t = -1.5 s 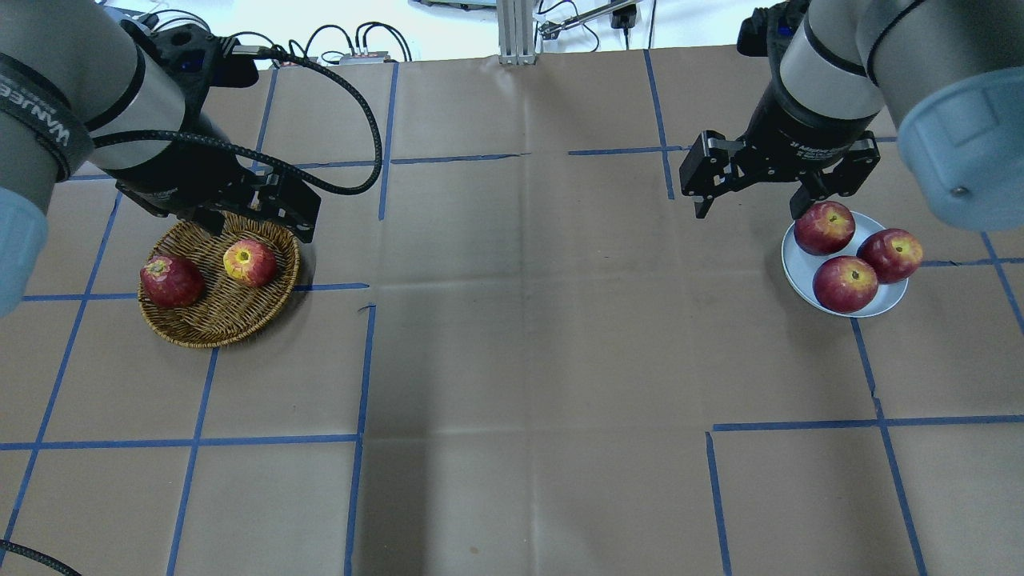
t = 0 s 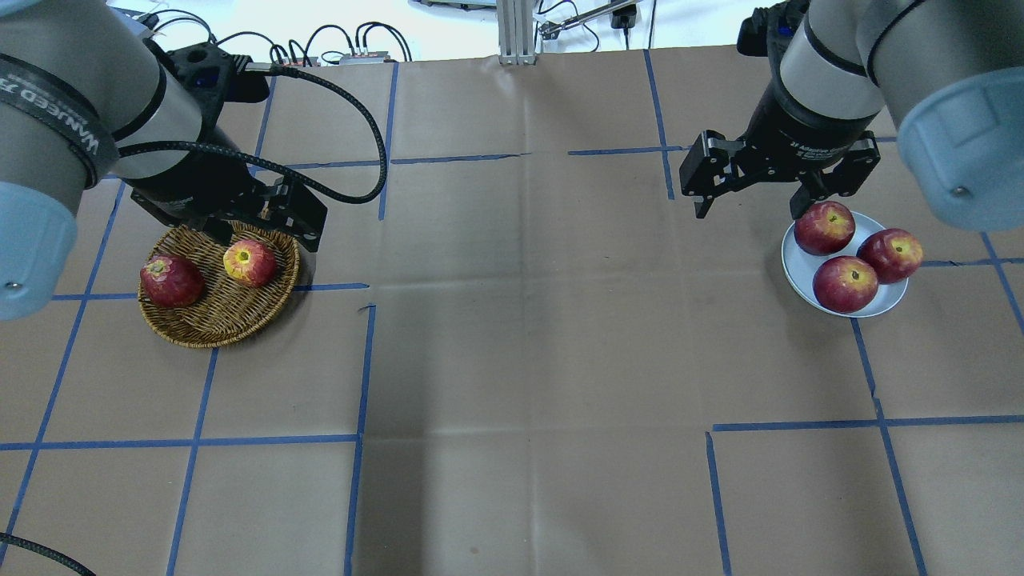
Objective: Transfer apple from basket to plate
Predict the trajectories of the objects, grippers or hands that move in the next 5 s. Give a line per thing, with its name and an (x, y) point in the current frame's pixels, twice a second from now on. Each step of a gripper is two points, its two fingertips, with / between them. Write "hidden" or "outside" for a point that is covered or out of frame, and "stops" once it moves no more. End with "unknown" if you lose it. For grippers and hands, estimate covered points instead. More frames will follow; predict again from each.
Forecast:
red-yellow apple: (250, 262) (250, 262) (250, 262) (250, 262) (250, 262) (248, 263) (247, 264) (245, 266) (238, 264) (229, 245) (306, 231)
robot's left gripper: (234, 239)/(314, 243) (238, 247)/(315, 251) (209, 241)/(278, 250) (215, 234)/(273, 245) (215, 230)/(265, 246) (215, 230)/(260, 248) (222, 243)/(266, 260) (233, 261)/(276, 277) (229, 264)/(266, 278) (226, 249)/(257, 260) (294, 230)/(329, 239)

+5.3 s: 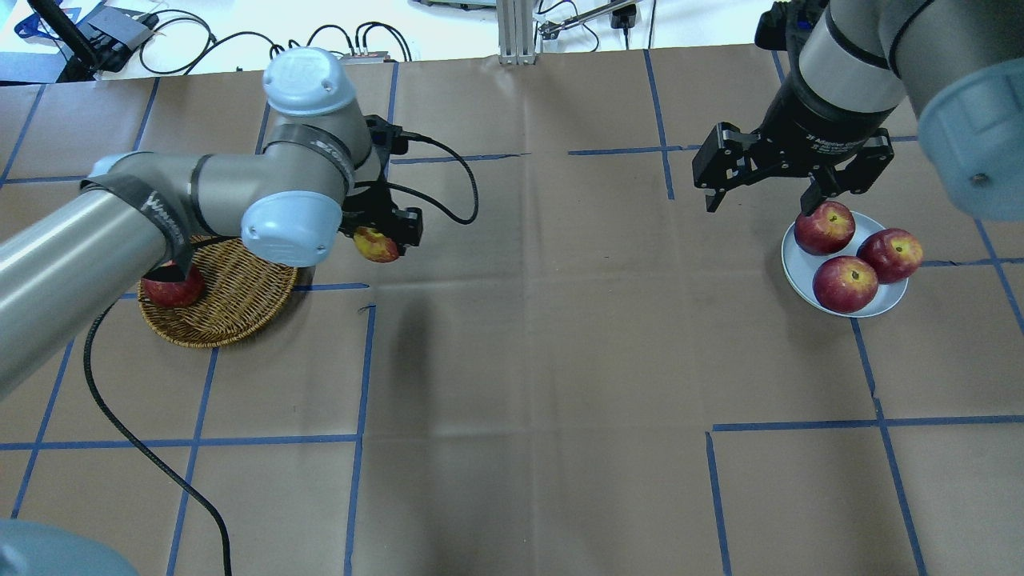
red-yellow apple: (378, 240) (476, 238) (523, 241) (525, 248) stops
robot's left gripper: (368, 244)/(404, 249) (480, 241)/(515, 246) (507, 245)/(542, 251) (506, 251)/(541, 257) (506, 256)/(540, 262) (500, 254)/(545, 262) (483, 227)/(541, 236) (371, 192)/(442, 200) (211, 185)/(293, 193) (193, 186)/(276, 194) (199, 195)/(281, 202)
robot's right gripper: (713, 203)/(800, 208) (714, 203)/(801, 207) (715, 203)/(802, 208) (714, 204)/(801, 208) (714, 206)/(801, 210) (713, 211)/(799, 215) (714, 210)/(800, 214) (715, 203)/(802, 208) (682, 182)/(764, 190) (566, 172)/(637, 180) (509, 196)/(569, 205)

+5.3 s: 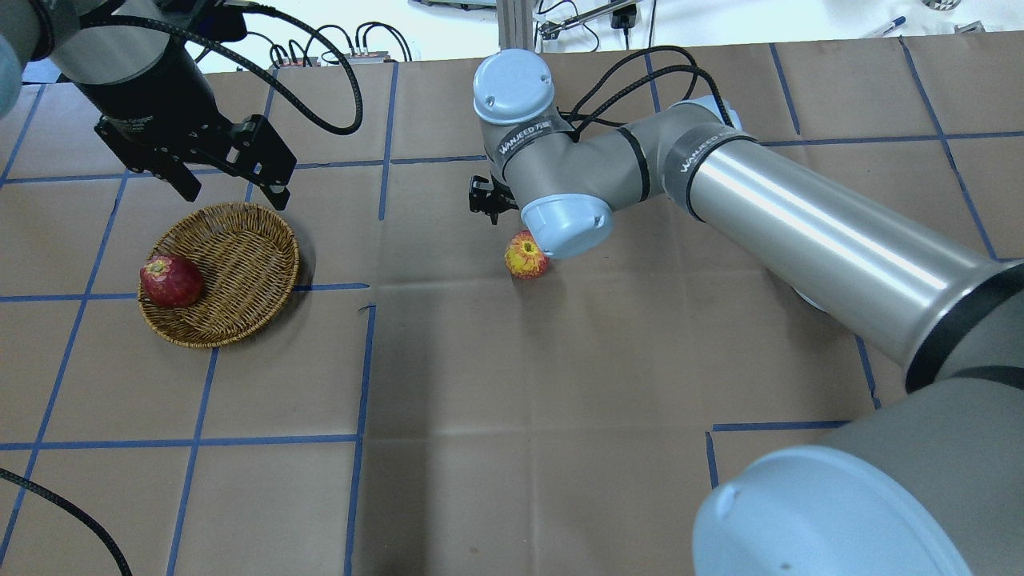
red-yellow apple: (526, 254) (528, 255) (531, 256) (538, 212) (642, 160) (834, 147) (888, 191) (874, 225) stops
robot's left gripper: (201, 196)/(282, 203) (202, 193)/(284, 201) (214, 193)/(297, 204) (220, 209)/(301, 220) stops
robot's right gripper: (502, 217)/(558, 223) (507, 244)/(561, 249) (512, 252)/(558, 256) (519, 211)/(555, 215) (617, 161)/(660, 160) (806, 152)/(849, 143) (866, 200)/(903, 192) (855, 228)/(890, 219) (857, 230)/(892, 221) (856, 228)/(913, 214) (868, 206)/(930, 189)

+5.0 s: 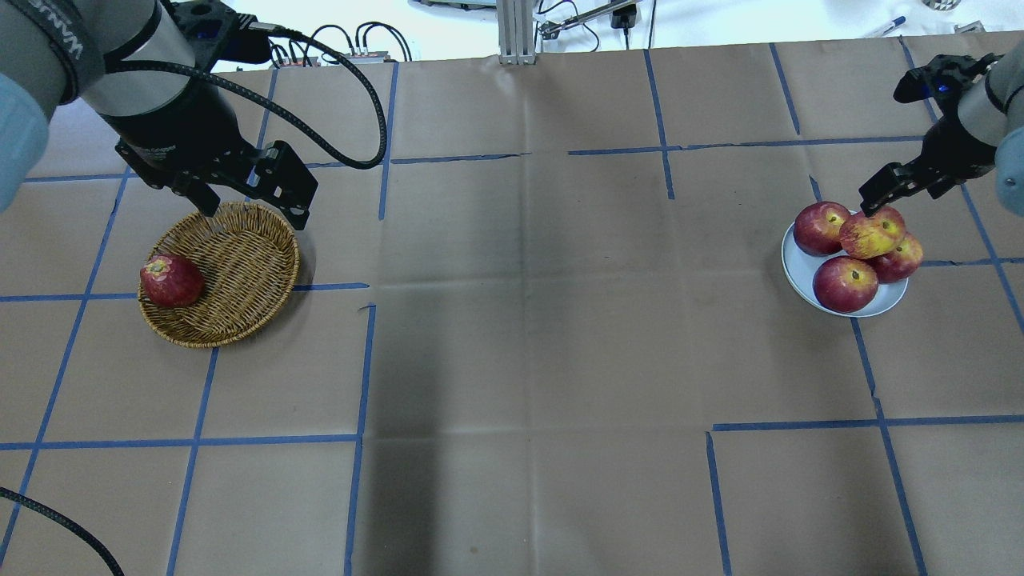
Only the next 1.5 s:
robot's right gripper: (868, 208)/(930, 191) (831, 160)/(902, 147) (743, 181)/(830, 177) (726, 222)/(816, 219)

